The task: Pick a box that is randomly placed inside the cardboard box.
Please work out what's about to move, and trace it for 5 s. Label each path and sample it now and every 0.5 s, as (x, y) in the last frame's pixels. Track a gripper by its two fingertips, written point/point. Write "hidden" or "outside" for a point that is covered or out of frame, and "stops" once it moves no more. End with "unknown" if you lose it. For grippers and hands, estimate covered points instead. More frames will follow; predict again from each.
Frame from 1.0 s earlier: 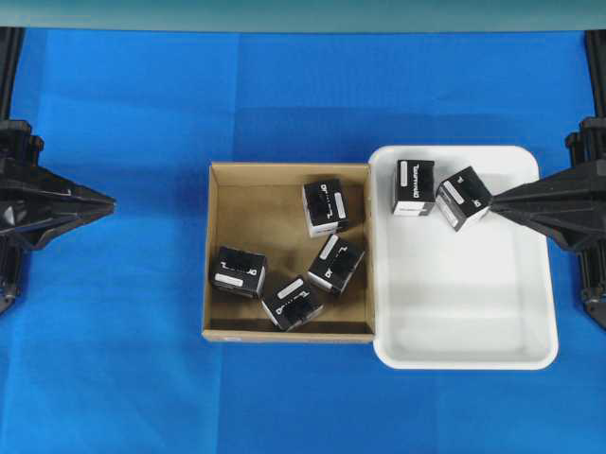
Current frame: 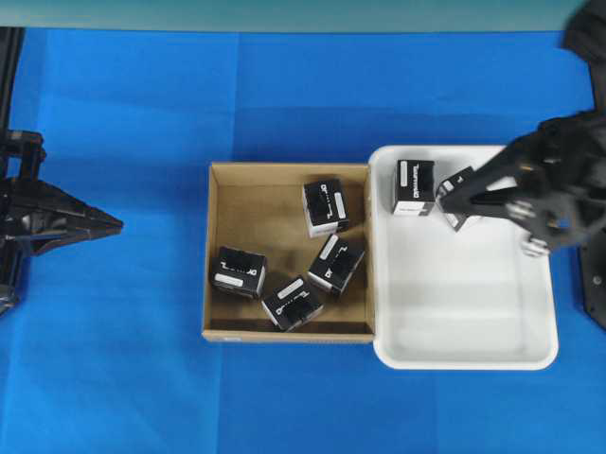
small black box with white label: (325, 206) (325, 206) (325, 206) (325, 206) (324, 207) (320, 209) (309, 209) (298, 176) (316, 174) (395, 183) (452, 204)
robot's left gripper: (132, 228)/(132, 228) (134, 233)/(134, 233) (130, 231)/(130, 231) (126, 233)/(126, 233) (100, 233)/(100, 233) (100, 233)/(100, 233) (100, 233)/(100, 233) (100, 233)/(100, 233) (90, 229)/(90, 229) (84, 223)/(84, 223) (87, 223)/(87, 223)
robot's right gripper: (449, 204)/(449, 203) (357, 191)/(358, 190) (314, 203)/(325, 196) (288, 206)/(347, 183) (290, 209)/(348, 192) (295, 212)/(347, 200) (285, 214)/(319, 209) (266, 177)/(304, 167) (280, 160)/(320, 136) (400, 184)/(435, 146) (446, 234)/(469, 196)

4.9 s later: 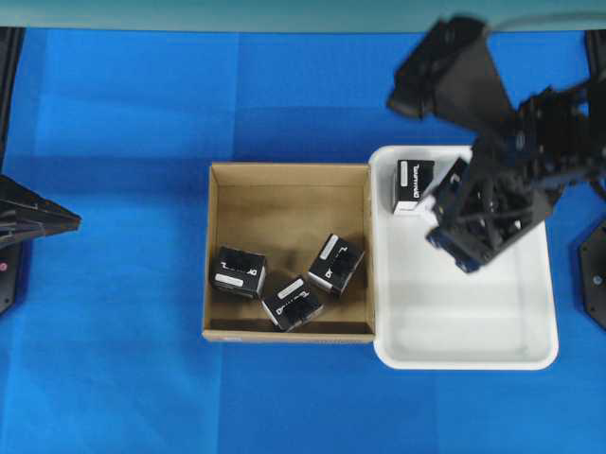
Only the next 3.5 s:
small black box with white label: (449, 195) (459, 227) (440, 248) (425, 253) (416, 256) stops
robot's left gripper: (85, 222)/(85, 222) (89, 223)/(89, 223) (96, 226)/(96, 226) stops
robot's right gripper: (443, 222)/(470, 185) (459, 256)/(471, 218) (438, 274)/(439, 236) (425, 280)/(425, 244) (413, 280)/(413, 234) (415, 285)/(416, 224) (428, 246)/(438, 174) (516, 221)/(514, 134)

